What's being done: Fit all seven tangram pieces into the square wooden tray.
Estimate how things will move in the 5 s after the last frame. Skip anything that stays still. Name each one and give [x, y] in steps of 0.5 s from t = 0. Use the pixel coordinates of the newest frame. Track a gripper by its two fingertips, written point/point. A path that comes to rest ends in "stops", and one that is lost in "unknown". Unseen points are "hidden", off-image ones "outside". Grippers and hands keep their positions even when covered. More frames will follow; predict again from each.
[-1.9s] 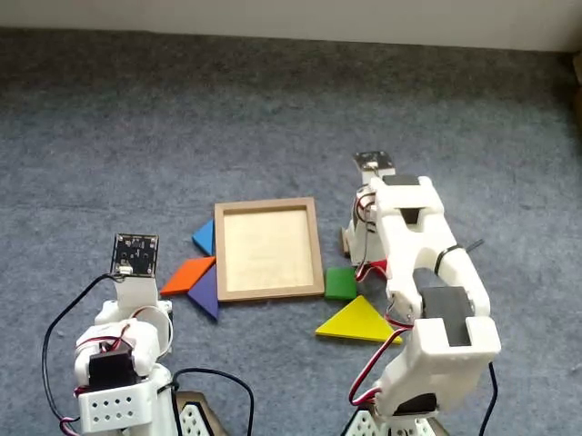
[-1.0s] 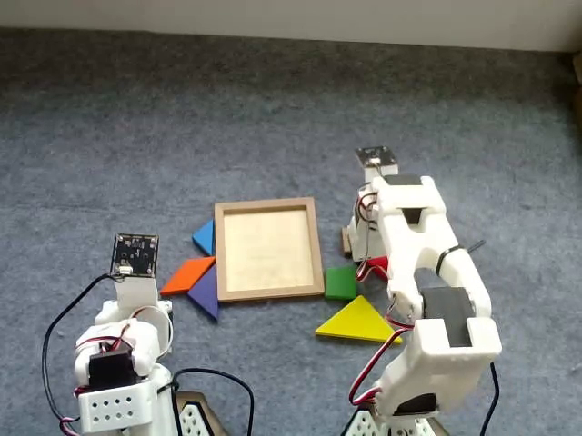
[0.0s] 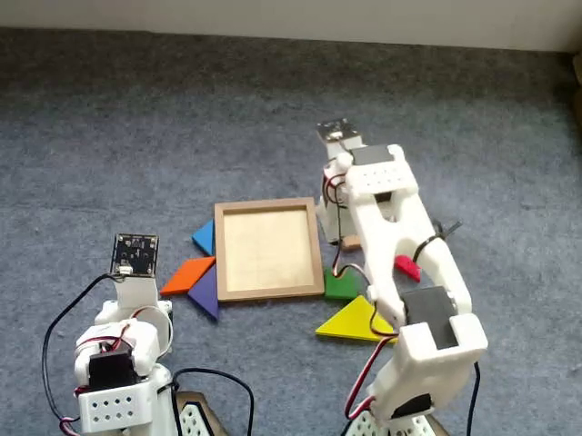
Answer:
large red triangle: [398, 254] [398, 254] [398, 254] [398, 254] [398, 254] [394, 255] [391, 256] [389, 271] [387, 296] [384, 320] [384, 325]
large yellow triangle: [359, 324] [359, 324] [359, 324] [359, 324] [359, 324] [359, 324] [359, 324] [355, 330] [348, 339] [341, 349] [340, 351]
right gripper: [349, 239]/[391, 231] [339, 243]/[380, 232] [376, 237]/[416, 229] [382, 241]/[421, 232] [382, 244]/[420, 234] [377, 248]/[414, 237] [373, 251]/[410, 239] [371, 255]/[409, 242] [368, 263]/[407, 247] [364, 270]/[405, 252] [366, 305]/[405, 284]

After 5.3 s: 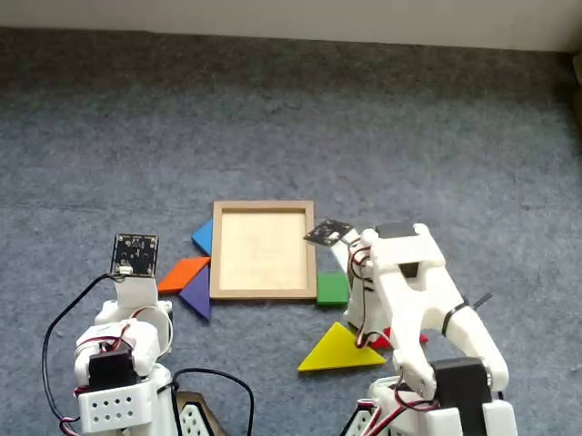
large red triangle: [384, 325] [397, 317] [410, 309] [415, 306] [415, 306] [415, 306] [417, 304] [416, 295] [385, 276] [332, 247] [305, 235]
right gripper: [368, 330]/[406, 308] [383, 312]/[421, 292] [399, 294]/[436, 275] [405, 303]/[442, 285] [405, 331]/[442, 311] [399, 314]/[434, 295] [403, 311]/[427, 294] [401, 304]/[425, 287] [371, 287]/[396, 270] [317, 255]/[343, 241] [287, 235]/[315, 229]

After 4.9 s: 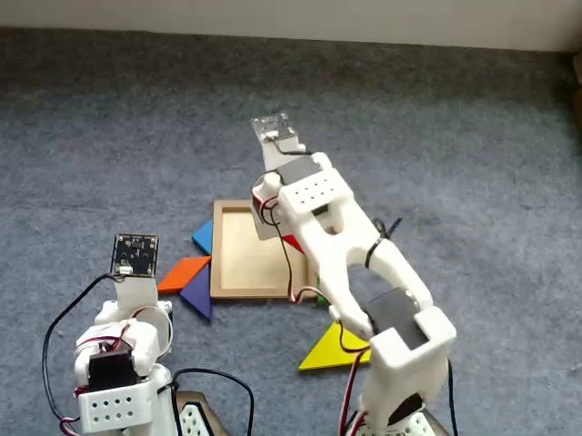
large red triangle: [306, 234] [302, 237] [297, 240] [289, 243] [281, 246] [276, 249] [290, 250] stops
right gripper: [288, 235]/[316, 228] [283, 235]/[310, 231] [278, 236]/[305, 233] [273, 240]/[300, 234] [269, 244]/[296, 235] [269, 248]/[294, 237] [293, 249]/[325, 238] [322, 246]/[356, 232] [361, 288]/[395, 273] [361, 349]/[390, 324] [344, 371]/[362, 333]

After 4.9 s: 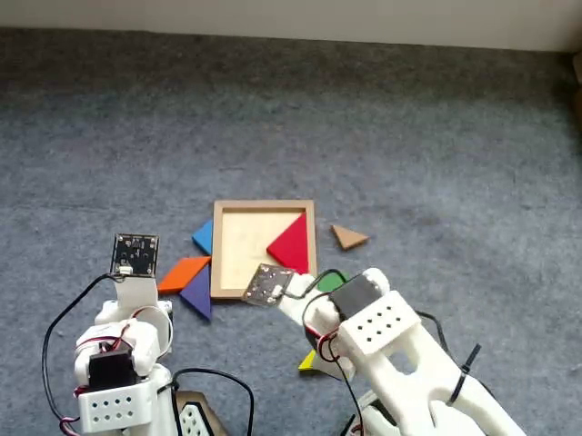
large yellow triangle: [340, 351] [340, 351] [340, 351] [305, 346] [285, 343] [285, 343] [283, 345] [282, 346] [282, 346] [281, 343] hidden
right gripper: [345, 370]/[364, 333] [339, 374]/[353, 333] [336, 373]/[349, 332] [332, 364]/[347, 324] [320, 360]/[335, 321] [298, 364]/[307, 325] [285, 363]/[291, 325] [284, 366]/[289, 327] [282, 368]/[288, 329] [281, 368]/[287, 330] [281, 371]/[286, 334]

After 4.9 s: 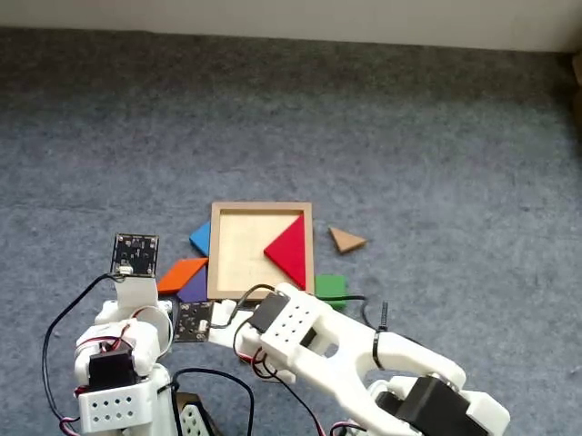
large yellow triangle: hidden [283, 351] [288, 353] [290, 334] [293, 329] hidden hidden hidden hidden hidden [296, 332]
right gripper: [280, 371]/[286, 333] [282, 371]/[287, 337] [289, 374]/[291, 342] [288, 356]/[292, 324] [290, 332]/[294, 305] [288, 340]/[296, 311] [285, 357]/[297, 322] [283, 370]/[298, 332] [283, 369]/[297, 335] [284, 368]/[296, 337] [287, 346]/[301, 316]

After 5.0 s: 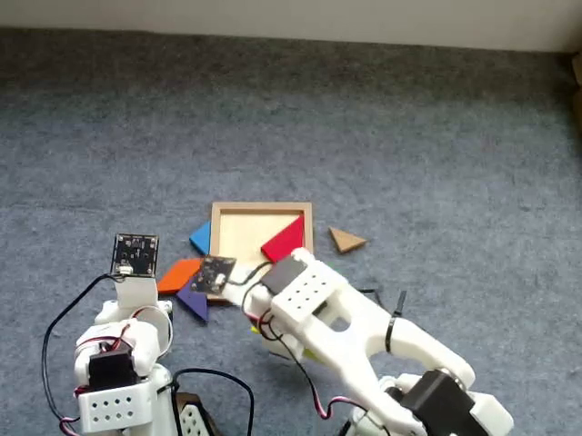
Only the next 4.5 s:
large yellow triangle: [296, 332] [281, 242] hidden hidden [256, 212] [253, 219] stops
right gripper: [287, 346]/[301, 316] [286, 264]/[295, 233] [278, 245]/[284, 215] [273, 239]/[279, 211] [270, 235]/[274, 208] [264, 240]/[273, 213] [259, 241]/[276, 216] stops

